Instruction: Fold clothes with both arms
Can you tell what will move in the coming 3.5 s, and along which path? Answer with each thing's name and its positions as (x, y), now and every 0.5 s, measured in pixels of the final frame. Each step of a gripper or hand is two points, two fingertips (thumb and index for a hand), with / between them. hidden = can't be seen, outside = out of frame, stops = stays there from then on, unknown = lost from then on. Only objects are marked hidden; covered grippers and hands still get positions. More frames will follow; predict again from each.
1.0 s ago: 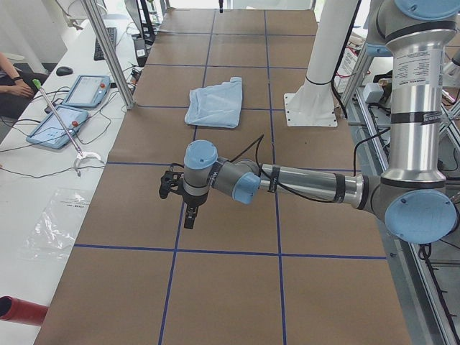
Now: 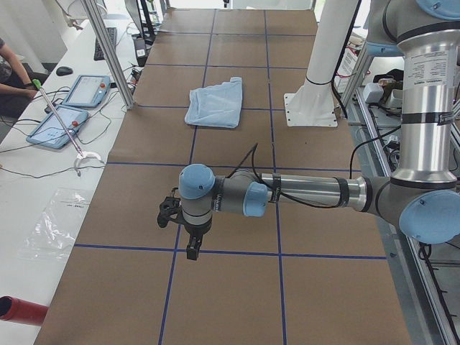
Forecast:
seated person's hand: (35, 91)/(34, 96) (36, 91)/(35, 96) (38, 92)/(36, 96) (39, 90)/(38, 94) (40, 86)/(40, 89) (42, 82)/(42, 86) (44, 79)/(45, 83) (46, 77)/(47, 80)
robot's left gripper: (195, 256)/(202, 230) (194, 254)/(201, 229) (193, 252)/(200, 226) (194, 245)/(196, 219) stops

